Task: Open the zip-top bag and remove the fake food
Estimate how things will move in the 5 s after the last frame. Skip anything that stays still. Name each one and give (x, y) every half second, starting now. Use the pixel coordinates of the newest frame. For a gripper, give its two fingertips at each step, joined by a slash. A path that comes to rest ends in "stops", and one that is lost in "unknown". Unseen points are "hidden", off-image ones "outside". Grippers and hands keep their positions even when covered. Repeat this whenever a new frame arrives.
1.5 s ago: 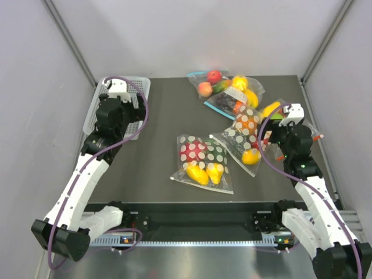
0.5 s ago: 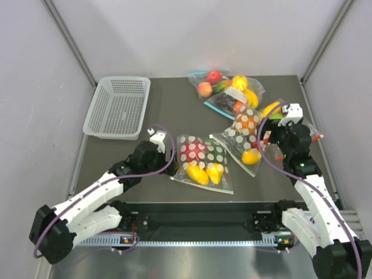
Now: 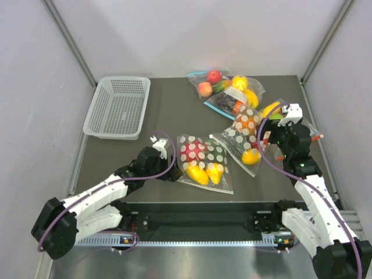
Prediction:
polka-dot zip-top bag: (202, 163) (205, 158) (208, 154) (210, 150) (211, 150) (212, 150) (213, 153) (214, 159) (214, 163) (214, 165) (214, 166)
yellow toy mango: (197, 174) (200, 166) (203, 158) (206, 151) (208, 152) (210, 153) (211, 153) (210, 157) (209, 160) stops
yellow toy pear: (215, 173) hidden hidden hidden hidden hidden (229, 159) (227, 167) (227, 172) (228, 174) (228, 175)
red toy fruit: (192, 151) (194, 148) (196, 145) (198, 143) (197, 147) (196, 150) (196, 155) (194, 160) (193, 164) stops
green toy vegetable: (214, 152) hidden hidden hidden hidden hidden hidden hidden (211, 169) stops
robot's left gripper: (169, 171)/(182, 173) (182, 171)/(182, 171) (198, 146)/(198, 146) (199, 143)/(199, 143) (198, 145)/(198, 145) (195, 145)/(198, 146) (180, 126)/(192, 140) (192, 133)/(200, 149) (201, 147)/(201, 147) (202, 150)/(202, 150) (202, 151)/(202, 151)
robot's right gripper: (257, 125)/(278, 124) (242, 131)/(262, 126) (204, 157)/(218, 141) (201, 154)/(211, 142) (200, 157)/(206, 148) (203, 153)/(203, 153) (209, 140)/(209, 140) (204, 145)/(204, 145) (204, 147)/(205, 145) (204, 141)/(207, 134) (199, 143)/(200, 138)

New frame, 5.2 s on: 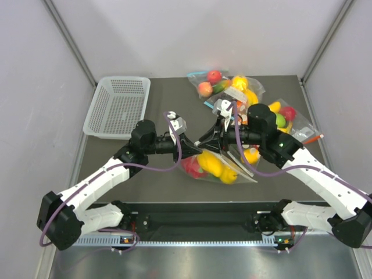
polka-dot zip-top bag: (214, 166) (214, 166) (214, 165) (213, 163) (209, 160) (201, 154) (192, 147) (187, 145) (186, 145) (188, 146) (190, 148)
yellow toy mango: (210, 163) (210, 164) (210, 164) (210, 163) (207, 160) (199, 153) (190, 145) (185, 142) (185, 142) (187, 144) (189, 146)
yellow toy pear: (228, 175) (228, 175) (228, 174) (229, 171) (225, 169) (217, 164) (208, 156) (202, 154) (201, 155) (202, 159) (204, 162)
red toy fruit: (194, 166) (194, 166) (194, 166) (193, 165) (190, 163) (185, 159) (179, 154) stops
green toy vegetable: (212, 171) (212, 171) (212, 171) (212, 171) (209, 171) (204, 168) (199, 164) (195, 162) stops
robot's left gripper: (202, 151)/(202, 151) (202, 152)/(202, 152) (202, 152)/(202, 152) (202, 148)/(202, 148) (200, 146)/(200, 146) (185, 133)/(185, 133) (175, 125)/(175, 125) (167, 122)/(167, 122) (167, 123)/(167, 123) (174, 128)/(174, 128) (178, 130)/(178, 130)
robot's right gripper: (197, 145)/(198, 141) (196, 145)/(198, 140) (196, 145)/(196, 142) (199, 143)/(199, 142) (203, 141)/(204, 141) (209, 144)/(209, 143) (213, 146)/(214, 146) (216, 150)/(216, 149) (213, 155)/(219, 145) (197, 136)/(204, 124) (192, 137)/(198, 126)

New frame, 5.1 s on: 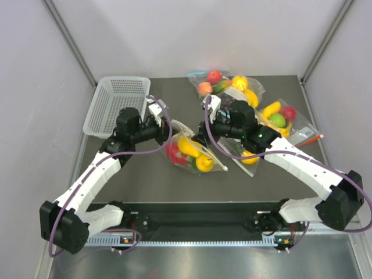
polka-dot zip-top bag: (191, 149) (198, 151) (200, 150) (201, 149) (201, 149) (206, 151) (218, 155) (217, 160) (208, 162) (207, 164) (210, 164)
yellow toy mango: (189, 146) (195, 145) (199, 145) (200, 146) (201, 147) (204, 149) (211, 154) (208, 158) (199, 160) stops
yellow toy pear: (204, 163) (208, 164) (207, 164) (207, 164) (207, 165) (210, 166) (220, 168) (218, 172) (208, 174) stops
red toy fruit: (177, 152) (182, 150) (188, 146) (189, 146) (190, 146) (190, 146) hidden (223, 159) (219, 159) (215, 159) hidden
green toy vegetable: (194, 163) (195, 164) (193, 166) (193, 167) (193, 167) (202, 168) (226, 170) (234, 173) (227, 175) stops
robot's left gripper: (179, 130)/(179, 130) (193, 128)/(193, 128) (193, 116)/(199, 121) (193, 127)/(200, 130) (203, 133)/(210, 136) (209, 140)/(209, 140) (213, 139)/(213, 139) (188, 153)/(188, 153) (172, 156)/(172, 156) (174, 143)/(187, 152) (188, 154)/(195, 165)
robot's right gripper: (192, 137)/(198, 127) (201, 142)/(201, 142) (211, 143)/(211, 143) (210, 142)/(210, 142) (211, 143)/(211, 143) (214, 142)/(214, 142) (233, 128)/(233, 128) (212, 144)/(212, 144) (196, 150)/(196, 150) stops

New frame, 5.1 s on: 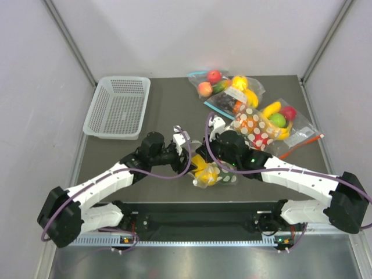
polka-dot zip-top bag: (211, 164) (213, 165) (215, 166) (216, 166) (215, 163) (214, 163) (216, 163) stops
yellow toy mango: (199, 163) (199, 165) (203, 168) (206, 169) (204, 164) (203, 164) (204, 164) (206, 165) (205, 165) (201, 163) (199, 145)
yellow toy pear: (207, 175) (208, 176) (210, 178) (212, 178) (213, 176) (212, 176) (214, 177) (216, 177) stops
green toy vegetable: (227, 175) (228, 175) (230, 175) (231, 173) (230, 173) (230, 173) (232, 172) (234, 172) stops
robot's left gripper: (190, 155)/(197, 167) (194, 155)/(201, 169) (198, 159)/(204, 171) (199, 162)/(205, 172) (193, 162)/(199, 171) (193, 164)/(195, 167) (197, 163)/(205, 176) (200, 163)/(210, 175) (203, 165)/(210, 174) (196, 164)/(203, 174) (196, 144)/(205, 154)
robot's right gripper: (196, 150)/(196, 150) (194, 154)/(194, 154) (198, 155)/(198, 155) (199, 155)/(199, 155) (206, 148)/(206, 148) (207, 148)/(207, 148) (207, 149)/(207, 149) (207, 153)/(207, 153) (207, 154)/(207, 154) (214, 150)/(214, 150) (213, 151)/(213, 151)

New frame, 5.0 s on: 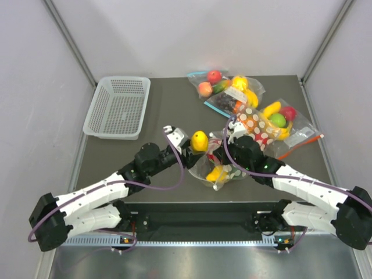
polka-dot zip-top bag: (217, 163) (217, 163) (219, 163) (219, 162) (219, 162) (220, 162) (222, 162) (222, 163) (224, 162) stops
yellow toy mango: (199, 142) (144, 92) (123, 95) (125, 100) (128, 105) stops
robot's left gripper: (196, 142)/(204, 151) (132, 96)/(144, 94) (115, 105)/(130, 100) (120, 102)/(140, 98) (192, 132)/(204, 149) (203, 157)/(209, 171) (211, 168)/(217, 183) (215, 167)/(222, 184) (212, 161)/(220, 176) stops

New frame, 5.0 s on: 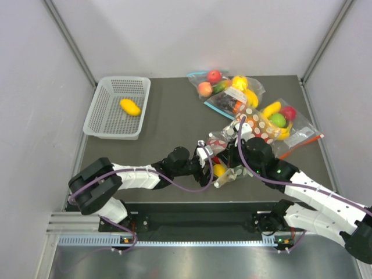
polka-dot zip-top bag: (226, 161) (226, 162) (225, 164) (222, 167) (221, 168) (220, 169) (220, 169) (216, 168) (212, 167) stops
yellow toy pear: (219, 170) (219, 171) (219, 174) (217, 174) (217, 174) (217, 175) (215, 177) (209, 171) (203, 149) (143, 97) (120, 107)
red toy fruit: (219, 151) (218, 151) (217, 151) (217, 151) (217, 151) (217, 152) (217, 152) (211, 154) (208, 159) stops
green toy vegetable: (237, 168) (237, 168) (237, 168) hidden hidden hidden hidden (227, 171) (225, 171) stops
robot's left gripper: (211, 163)/(218, 177) (214, 165)/(222, 179) (214, 170)/(222, 185) (209, 168)/(219, 182) (210, 166)/(221, 180) (215, 175)/(221, 183) (210, 174)/(216, 184) (203, 167)/(210, 178) (196, 146)/(204, 155) (139, 100)/(151, 100) (113, 117)/(127, 111)
robot's right gripper: (217, 154)/(217, 154) (217, 154)/(217, 154) (215, 158)/(222, 155) (218, 167)/(225, 164) (222, 178)/(222, 178) (222, 178)/(222, 178) (222, 174)/(222, 174) (222, 168)/(222, 168) (220, 168)/(220, 168) (219, 167)/(219, 167) (217, 166)/(217, 166)

